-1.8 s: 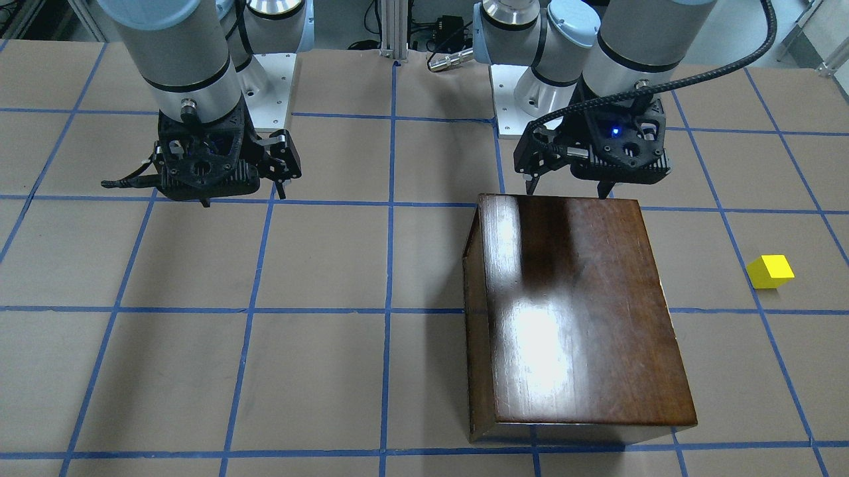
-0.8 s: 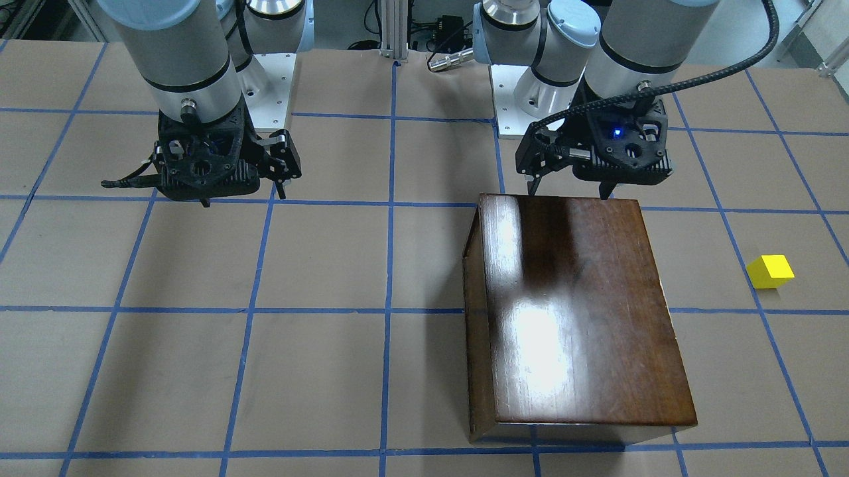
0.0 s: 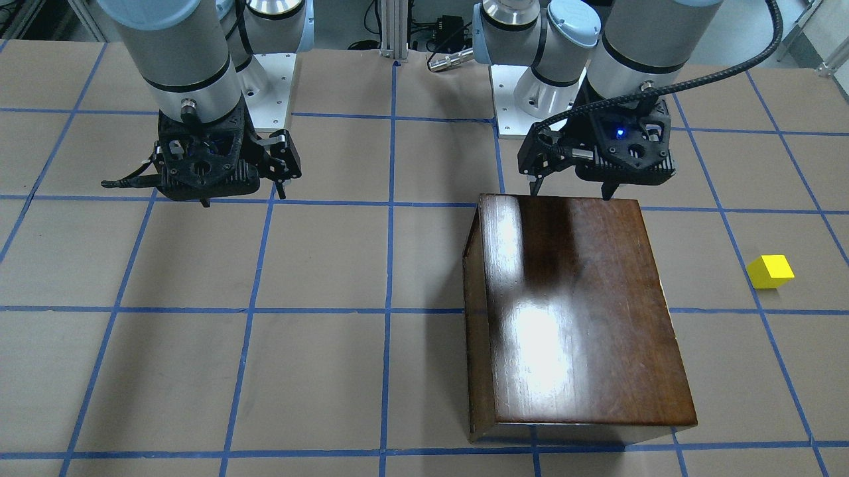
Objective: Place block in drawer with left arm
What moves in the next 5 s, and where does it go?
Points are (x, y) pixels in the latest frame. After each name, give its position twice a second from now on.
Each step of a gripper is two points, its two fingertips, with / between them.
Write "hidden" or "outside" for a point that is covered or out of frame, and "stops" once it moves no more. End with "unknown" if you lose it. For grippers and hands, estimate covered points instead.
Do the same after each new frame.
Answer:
robot's left gripper: (600, 196)/(535, 192) (604, 196)/(538, 192) (666, 221)/(601, 215) (737, 262)/(673, 256) (760, 281)/(704, 276) (744, 291)/(698, 282) (719, 298)/(684, 291) (704, 301)/(672, 294) (691, 302)/(661, 295) (686, 305)/(656, 298) (682, 310)/(653, 303)

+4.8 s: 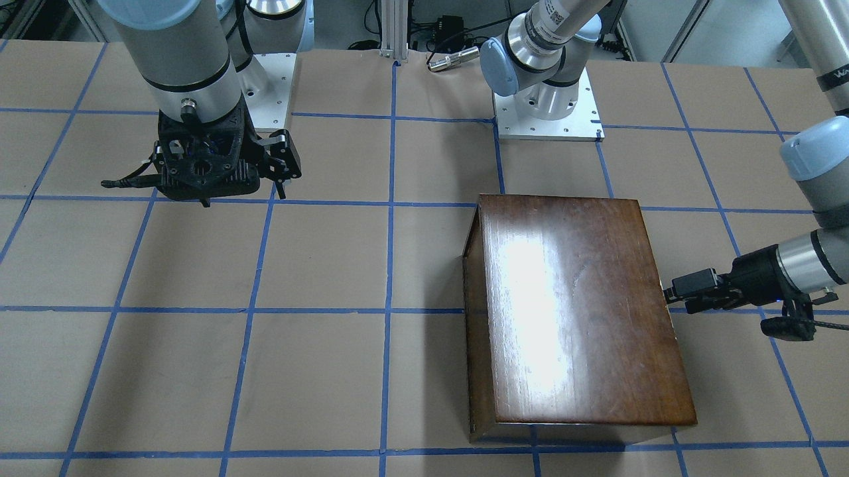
wooden drawer: hidden hidden (598, 314) (609, 314) (627, 314) (641, 315) (654, 315) stops
robot's left gripper: (684, 308)/(655, 301) (682, 311)/(653, 304) (689, 310)/(660, 304) (704, 303)/(674, 298) (719, 297)/(690, 293) (734, 290)/(704, 287) (744, 286)/(715, 283) (748, 284)/(719, 281) (780, 271)/(745, 269) (805, 249)/(763, 248) (817, 242)/(773, 237)

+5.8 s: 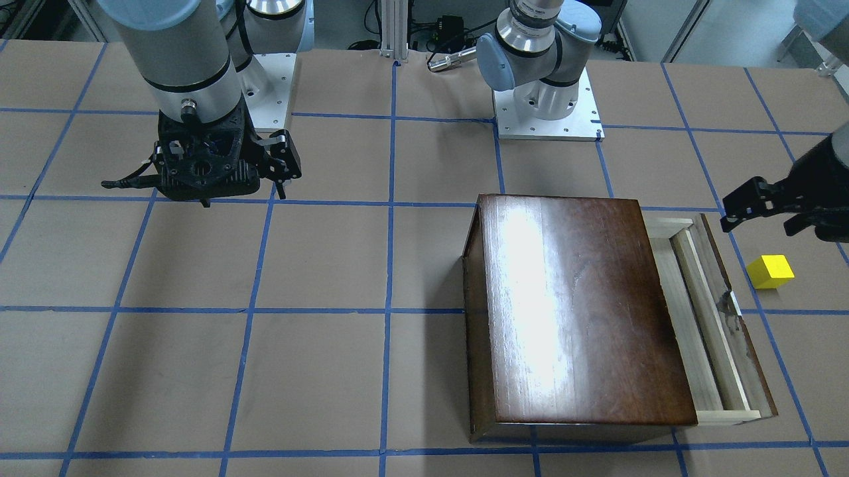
robot's left gripper: (784, 231)/(725, 227) (692, 209)/(628, 207) (629, 184)/(564, 182) (620, 182)/(556, 182) (622, 189)/(558, 186) (677, 185)/(612, 177) (729, 174)/(664, 168) (787, 166)/(723, 153) (818, 160)/(759, 139) (830, 171)/(779, 142) (834, 202)/(791, 168)

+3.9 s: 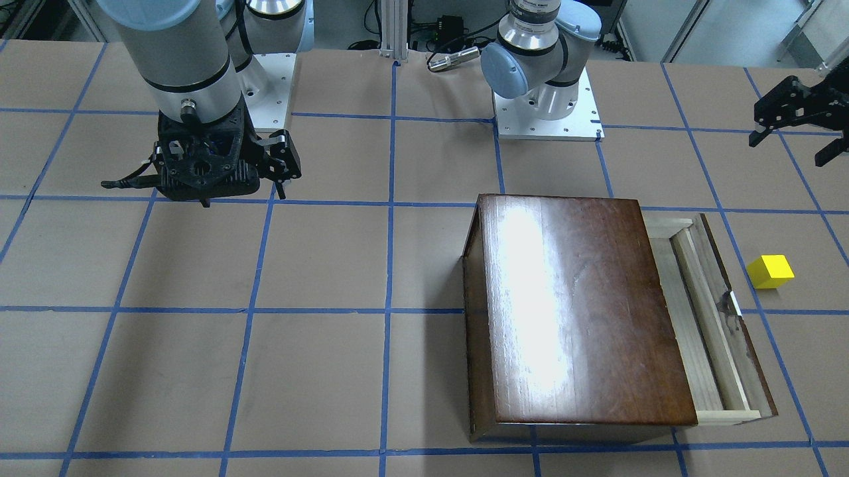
robot's left gripper: (813, 162)/(753, 143) (828, 164)/(775, 137) (833, 193)/(787, 160) (833, 224)/(796, 187) (830, 252)/(800, 213) (819, 267)/(791, 228) (808, 279)/(781, 241) (793, 286)/(769, 248) (785, 289)/(761, 251) (781, 291)/(758, 253) (779, 293)/(756, 257)

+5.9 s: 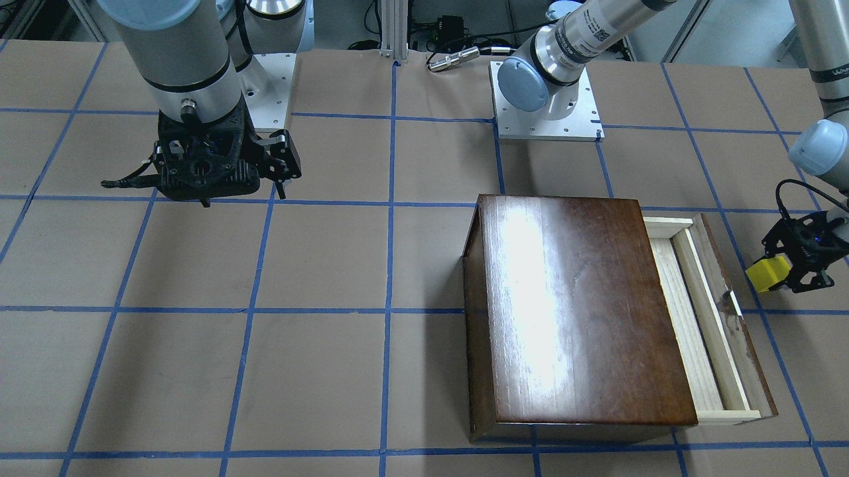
yellow block: (769, 273) (783, 267) (797, 261) (811, 255) (766, 275) (719, 296) (688, 303) (685, 310) stops
robot's left gripper: (770, 288)/(757, 266) (774, 287)/(760, 265) (794, 280)/(779, 257) (816, 273)/(797, 246) (787, 294)/(768, 265) (721, 316)/(707, 285) (687, 322)/(677, 292) (692, 328)/(675, 278) (711, 263)/(683, 210) (684, 216)/(639, 168) (658, 216)/(594, 187)

